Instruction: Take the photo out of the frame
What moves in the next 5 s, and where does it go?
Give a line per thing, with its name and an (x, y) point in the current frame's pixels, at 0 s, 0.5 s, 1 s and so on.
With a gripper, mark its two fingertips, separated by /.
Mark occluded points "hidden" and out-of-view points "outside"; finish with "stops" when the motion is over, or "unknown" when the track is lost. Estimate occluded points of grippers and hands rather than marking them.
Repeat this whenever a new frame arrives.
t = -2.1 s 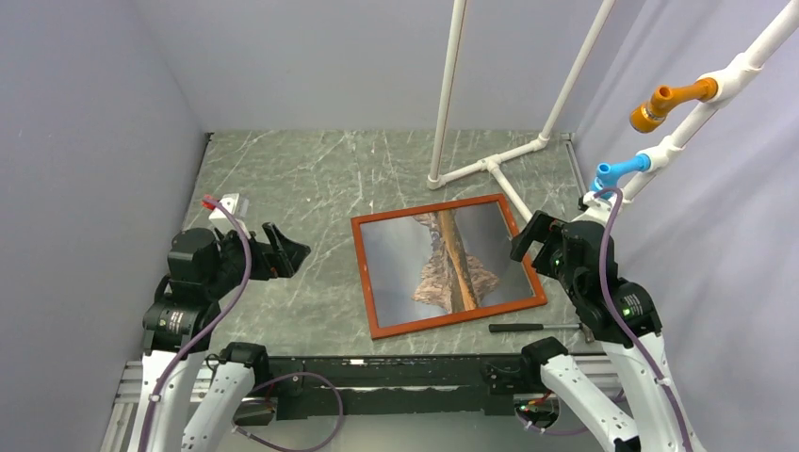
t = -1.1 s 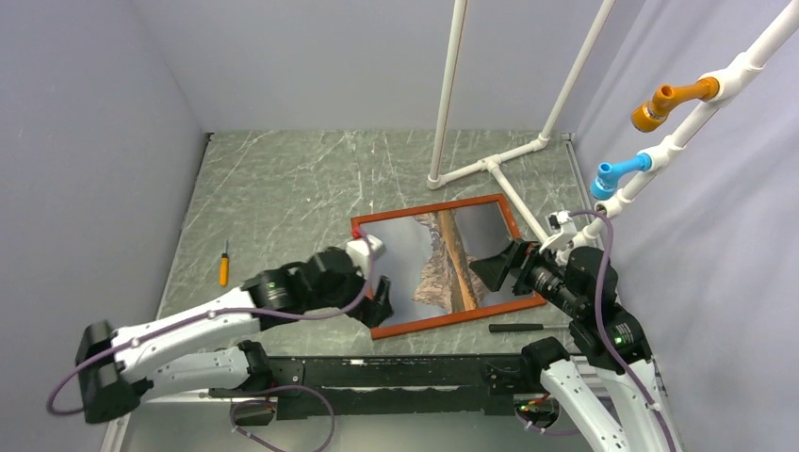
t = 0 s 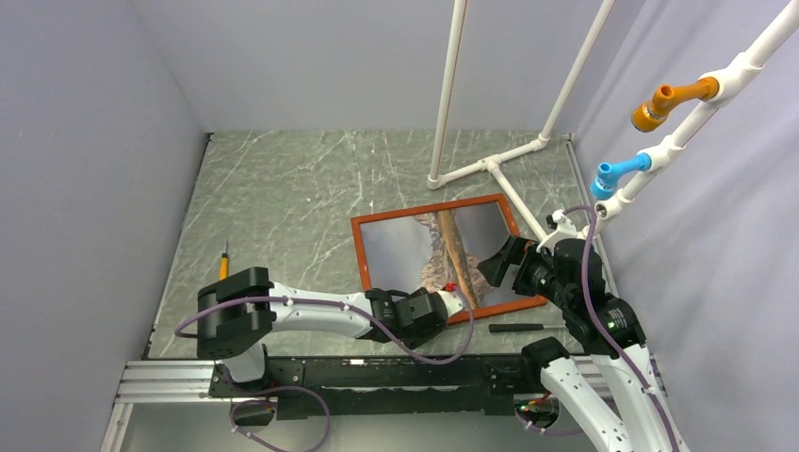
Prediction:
wooden picture frame: (444, 262) (444, 262) (442, 261) (442, 261) (442, 261) (442, 261) (441, 261) (438, 262) (438, 265) (436, 267) (426, 262)
robot's left gripper: (409, 316)/(419, 335) (414, 321)/(422, 334) (426, 328)/(426, 328) (408, 314)/(425, 337) (390, 309)/(418, 336) (379, 313)/(408, 338) (377, 314)/(406, 340) (393, 312)/(420, 343) (408, 317)/(426, 349) (411, 310)/(419, 334) (405, 315)/(407, 323)
robot's right gripper: (480, 264)/(512, 271) (483, 262)/(515, 273) (496, 266)/(527, 287) (497, 288)/(523, 311) (500, 297)/(514, 314) (502, 299)/(511, 312) (501, 300)/(506, 309) (504, 303)/(505, 306) (504, 306)/(506, 310) (503, 308)/(505, 312) (485, 286)/(504, 310)

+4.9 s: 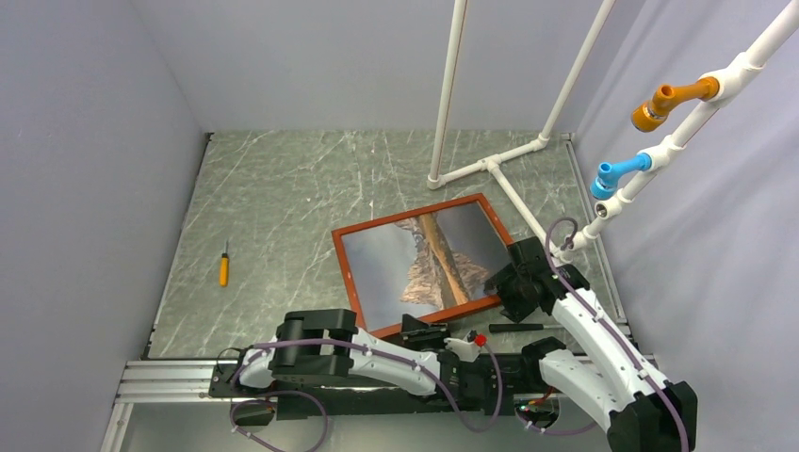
wooden picture frame: (427, 262) (420, 260) (421, 258) (415, 244) (402, 232) (400, 228) (401, 228) (401, 228) (402, 221) (401, 214) (403, 210)
robot's left gripper: (405, 316)/(408, 324) (405, 307)/(408, 315) (393, 287)/(396, 297) (375, 249)/(379, 258) (370, 225)/(375, 232) (369, 224)/(374, 231) (368, 222)/(373, 229) (348, 204)/(373, 229) (279, 218)/(319, 237) (295, 212)/(322, 219) (291, 215)/(317, 217)
robot's right gripper: (487, 289)/(503, 310) (483, 247)/(515, 258) (498, 220)/(533, 219) (496, 222)/(532, 221) (467, 195)/(492, 209) (430, 174)/(436, 192) (427, 182)/(427, 184) (429, 177)/(430, 179) (427, 167)/(428, 169) (422, 155)/(422, 157) (419, 143)/(419, 145)

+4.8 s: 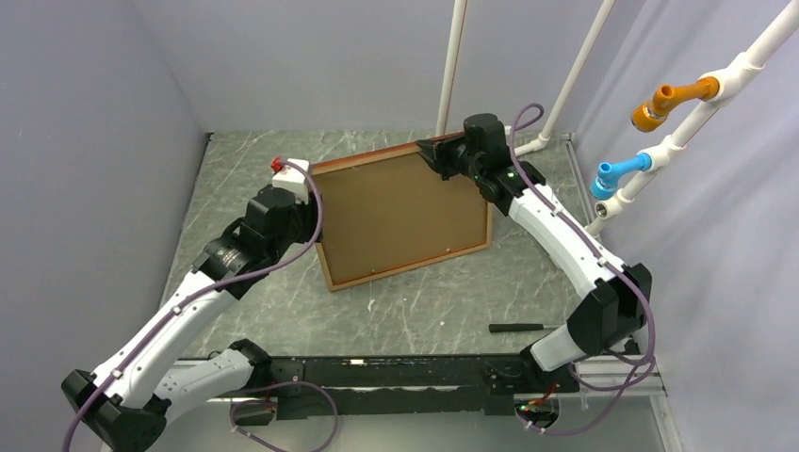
wooden picture frame: (402, 210) (406, 217) (419, 256) (434, 268) stops
orange-handled screwdriver: hidden hidden hidden hidden hidden hidden (225, 265) (225, 265) (225, 265) (238, 255) (261, 238)
robot's left gripper: (297, 212)/(322, 215) (277, 212)/(304, 214) (280, 223)/(306, 225) (284, 241)/(309, 243) (285, 248)/(314, 250) (273, 261)/(311, 255) (226, 280)/(257, 256) (209, 265)/(240, 249) (221, 269)/(240, 260) (231, 262)/(234, 260) (253, 243)/(256, 241)
robot's right gripper: (420, 147)/(420, 149) (422, 149)/(422, 151) (425, 192)/(425, 194) (426, 207)/(426, 208) (429, 211)/(430, 213) (405, 192)/(434, 209) (396, 270)/(425, 270) (392, 270)/(418, 268) (397, 269)/(421, 267) (408, 282)/(434, 281) (396, 317)/(423, 313)

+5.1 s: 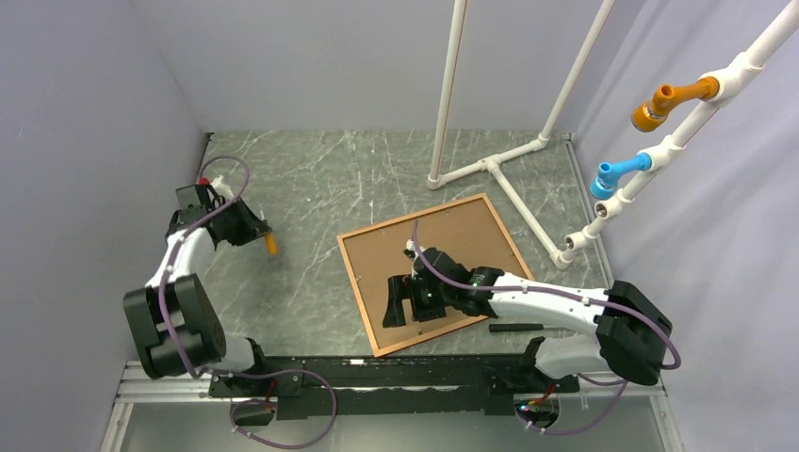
orange-handled screwdriver: (267, 234) (360, 264) (379, 275) (382, 272) (383, 276) (367, 299) (368, 321) (365, 315) (367, 290) stops
robot's left gripper: (268, 231)/(271, 229) (363, 265)/(364, 264) (382, 277)/(383, 276) (388, 274)/(388, 272) (378, 280)/(383, 270) (354, 258)/(376, 280) (369, 313)/(370, 335) (369, 319)/(369, 323) (373, 294)/(374, 298) (374, 297)/(375, 300) (370, 290)/(373, 296)
robot's right gripper: (384, 323)/(412, 318) (375, 313)/(399, 306) (375, 305)/(393, 297) (385, 295)/(387, 294) (391, 298)/(394, 296) (381, 321)/(382, 318) (382, 335)/(383, 332) (377, 326)/(387, 304) (369, 293)/(377, 288) (365, 284)/(368, 281) (366, 282)/(367, 281)

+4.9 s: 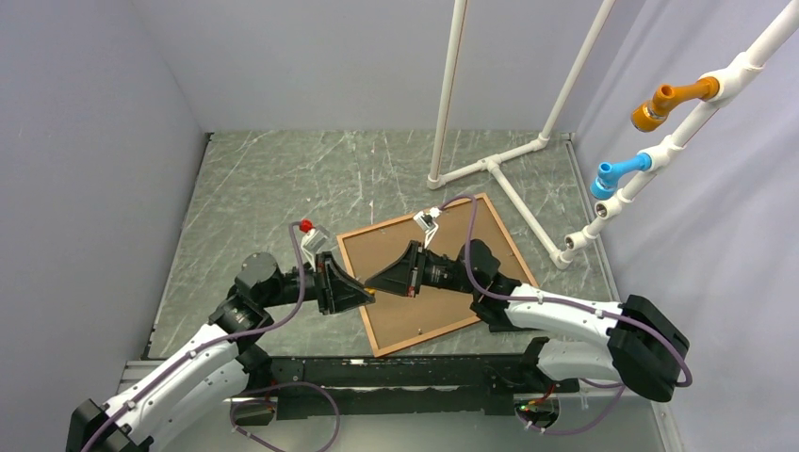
orange-handled screwdriver: (367, 291) (367, 254) (369, 261) (366, 259) (362, 260) (357, 262) hidden hidden (432, 281) (432, 270) hidden
robot's left gripper: (372, 292)/(374, 296) (321, 280)/(346, 279) (326, 282)/(340, 274) (336, 279)/(346, 272) (340, 275)/(348, 270) (342, 271)/(351, 266) (343, 269)/(350, 265) (337, 270)/(349, 265) (340, 307)/(358, 302) (347, 316)/(362, 311) (354, 314)/(367, 309)
robot's right gripper: (365, 283)/(366, 282) (373, 240)/(376, 240) (371, 250)/(375, 249) (364, 250)/(368, 249) (358, 253)/(362, 251) (355, 258)/(359, 256) (356, 262)/(360, 260) (374, 261)/(379, 259) (431, 285)/(435, 284) (421, 246)/(425, 245) (393, 210)/(397, 209)

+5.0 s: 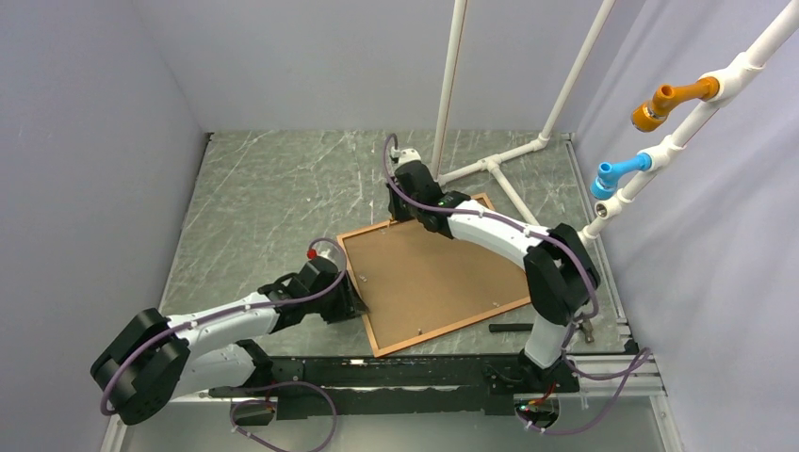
orange-handled screwdriver: hidden hidden (395, 218) (389, 220) (386, 221) (413, 218) (429, 263) (434, 296) (435, 315) (415, 317) (425, 315)
robot's right gripper: (392, 208)/(396, 207) (390, 206)/(394, 205) (391, 210)/(395, 209) (384, 213)/(388, 212) (377, 219)/(381, 217) (415, 210)/(419, 209) (439, 289)/(443, 287) (430, 307)/(435, 305) (433, 305)/(437, 304) (410, 308)/(414, 306) (420, 304)/(424, 303)

